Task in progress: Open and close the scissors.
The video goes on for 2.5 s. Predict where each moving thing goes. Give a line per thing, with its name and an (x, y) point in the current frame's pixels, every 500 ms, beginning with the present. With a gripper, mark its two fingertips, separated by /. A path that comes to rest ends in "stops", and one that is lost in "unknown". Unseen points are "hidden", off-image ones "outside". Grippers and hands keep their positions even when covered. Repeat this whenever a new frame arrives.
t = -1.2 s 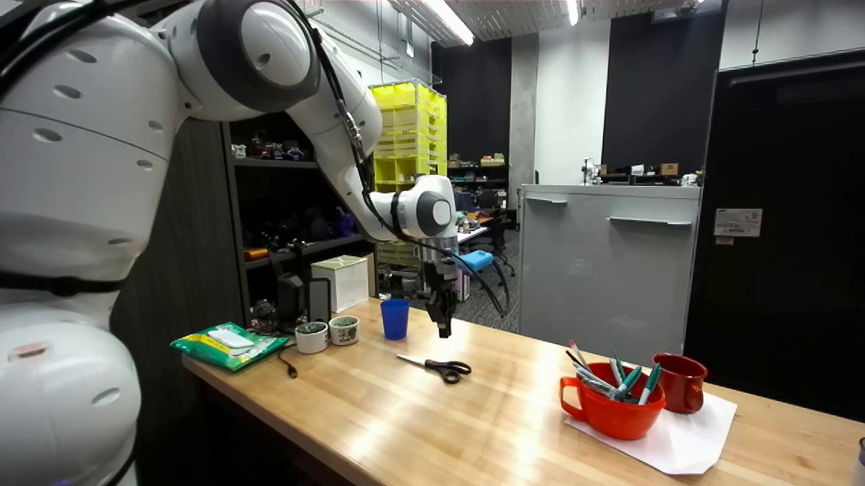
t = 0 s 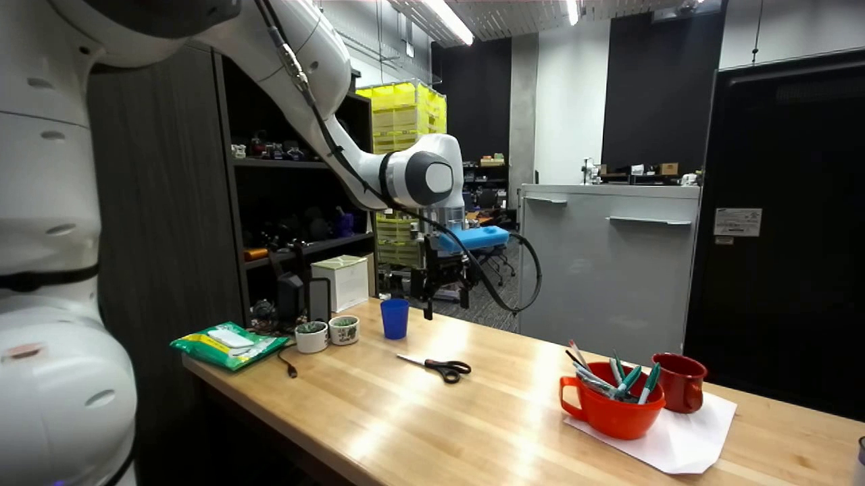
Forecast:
gripper: (464, 310)/(431, 320) (463, 311)/(428, 321) (468, 304)/(429, 312) (466, 302)/(424, 304) (460, 307)/(419, 302) (453, 318)/(416, 308)

